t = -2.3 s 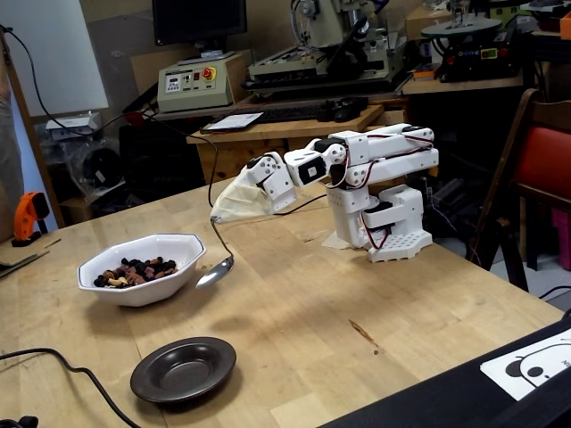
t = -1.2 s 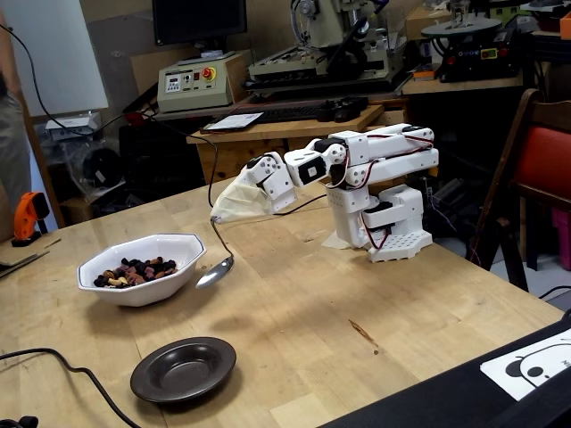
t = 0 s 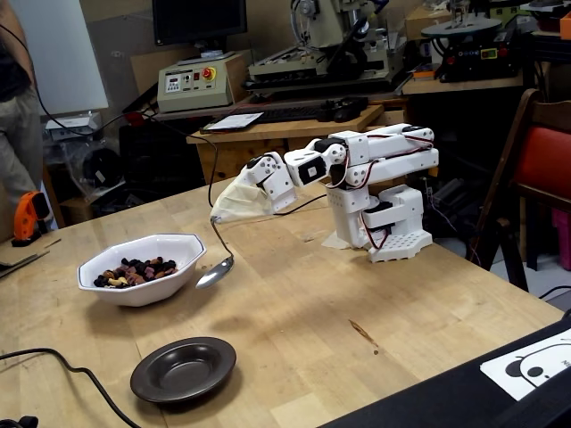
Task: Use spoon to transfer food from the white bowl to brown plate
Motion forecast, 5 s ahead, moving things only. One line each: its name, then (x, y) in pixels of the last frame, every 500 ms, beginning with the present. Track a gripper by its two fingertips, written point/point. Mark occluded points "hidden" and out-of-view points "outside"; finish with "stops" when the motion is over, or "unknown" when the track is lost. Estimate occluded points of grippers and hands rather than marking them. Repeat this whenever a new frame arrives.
metal spoon: (219, 262) (219, 262) (219, 262) (219, 262) (219, 262) (219, 262) (202, 230) (178, 212) (152, 193) (158, 218) (154, 228)
taped white gripper: (211, 216)/(214, 221) (211, 216)/(214, 221) (211, 216)/(214, 221) (211, 216)/(214, 221) (211, 216)/(214, 221) (211, 215)/(214, 221) (198, 181)/(201, 187) (173, 161)/(175, 168) (158, 144)/(161, 150) (172, 176)/(175, 182) (163, 190)/(166, 195)

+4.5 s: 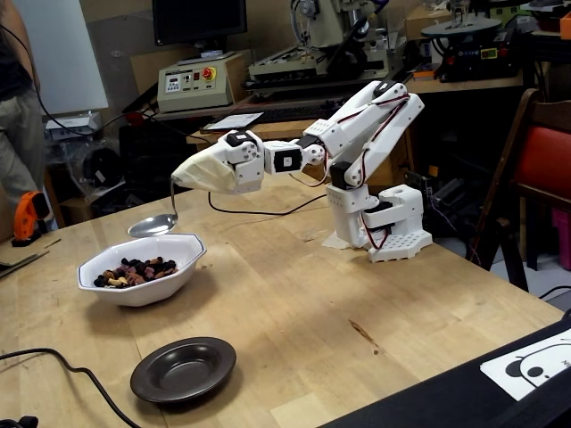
metal spoon: (158, 218) (154, 228) (142, 229) (131, 214) (145, 212) (164, 231) (161, 220) (172, 229) (175, 243) (155, 238) (153, 234)
taped white gripper: (172, 176)/(175, 182) (163, 190)/(166, 195) (147, 194)/(151, 199) (134, 183)/(137, 188) (143, 183)/(146, 188) (159, 203)/(162, 209) (159, 195)/(162, 200) (170, 208)/(174, 213) (175, 220)/(178, 226) (154, 216)/(158, 221) (153, 215)/(156, 220)

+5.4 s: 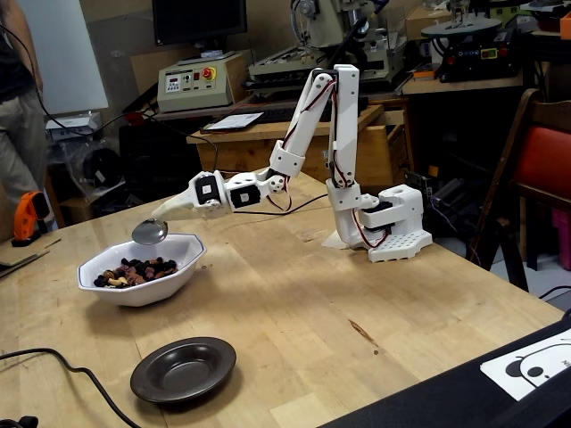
metal spoon: (151, 231) (158, 262) (158, 258) (157, 254) (157, 250) (156, 246) (157, 252) (158, 267) (156, 276) (142, 279) (138, 277)
portion of nuts and dried fruit: (137, 273) (137, 273) (137, 273) (137, 273) (137, 273) (137, 273) (135, 273) (133, 274) (130, 276) (127, 279) (125, 279)
brown almond: (150, 272) (150, 272) (150, 272) (150, 272) (150, 272) (150, 272) (148, 273) (145, 277) (143, 277) stops
taped white gripper: (152, 215)/(155, 219) (161, 243)/(165, 248) (160, 240)/(164, 244) (159, 236)/(163, 241) (159, 235)/(162, 240) (159, 235)/(162, 240) (159, 240)/(163, 245) (161, 253)/(164, 259) (159, 255)/(162, 260) (144, 252)/(147, 259) (137, 249)/(140, 255)

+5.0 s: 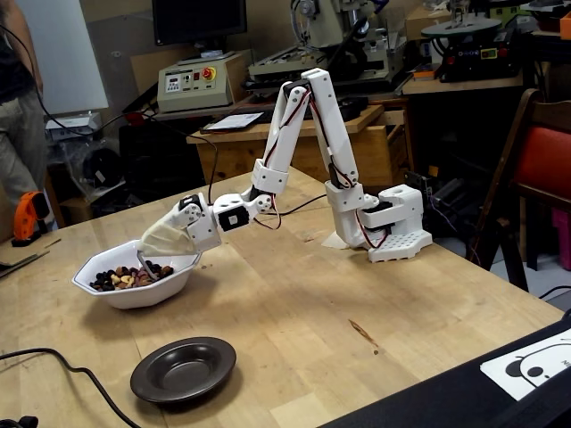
metal spoon: (138, 277) (120, 259) (120, 259) (115, 248) (112, 235) (115, 235) (123, 252) (136, 266) (156, 280) (177, 294) (196, 307)
portion of nuts and dried fruit: (125, 279) (114, 265) (114, 265) (110, 254) (107, 242) (109, 242) (117, 259) (131, 274) (152, 289) (173, 303) (191, 316)
brown almond: (140, 279) (125, 261) (125, 261) (121, 250) (118, 238) (122, 237) (130, 253) (148, 267) (168, 279) (189, 292) (207, 303)
taped white gripper: (137, 249)/(140, 255) (126, 220)/(128, 226) (126, 220)/(128, 226) (123, 208)/(125, 214) (121, 193)/(123, 200) (122, 191)/(125, 198) (129, 204)/(132, 212) (144, 215)/(147, 222) (163, 227)/(166, 233) (182, 239)/(186, 245) (198, 249)/(203, 255)

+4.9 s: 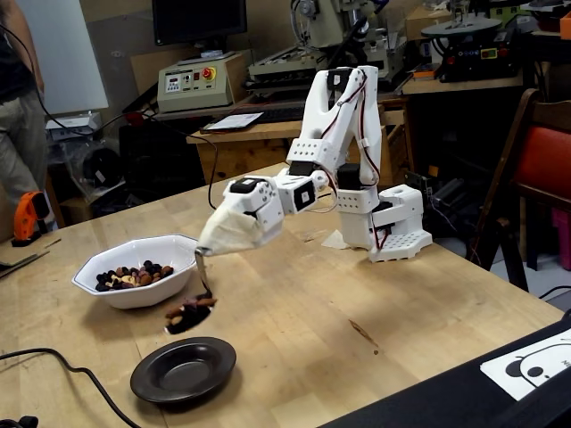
metal spoon: (194, 306) (202, 311) (194, 307) (189, 304) (181, 299) (174, 292) (170, 289) (175, 285) (179, 282) (166, 266) (159, 251)
portion of nuts and dried fruit: (190, 315) (197, 320) (190, 316) (188, 336) (183, 368) (186, 372) stops
brown almond: (206, 302) (212, 308) (206, 305) (224, 326) (252, 360) (270, 351) stops
taped white gripper: (197, 248)/(202, 254) (202, 254)/(207, 260) (201, 254)/(206, 260) (201, 254)/(206, 261) (200, 253)/(205, 259) (199, 252)/(204, 259) (198, 251)/(203, 258) (197, 241)/(203, 248) (196, 231)/(202, 238) (174, 216)/(179, 223) (160, 202)/(164, 208)

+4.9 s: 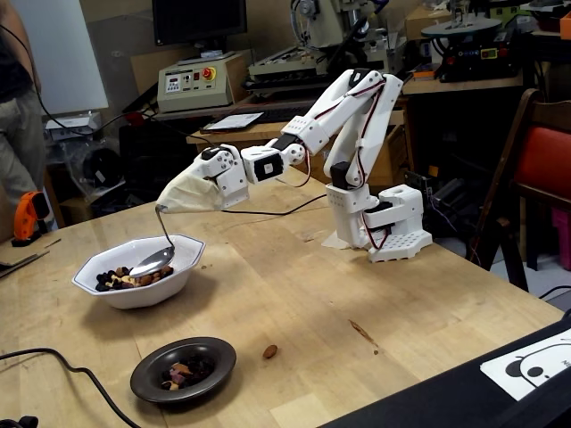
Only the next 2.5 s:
metal spoon: (156, 253) (170, 242) (184, 231) (196, 224) (200, 235) (204, 245)
taped white gripper: (157, 204)/(161, 210) (173, 193)/(176, 200) (189, 182)/(192, 189) (202, 175)/(205, 182) (204, 186)/(207, 192) (206, 196)/(209, 202)

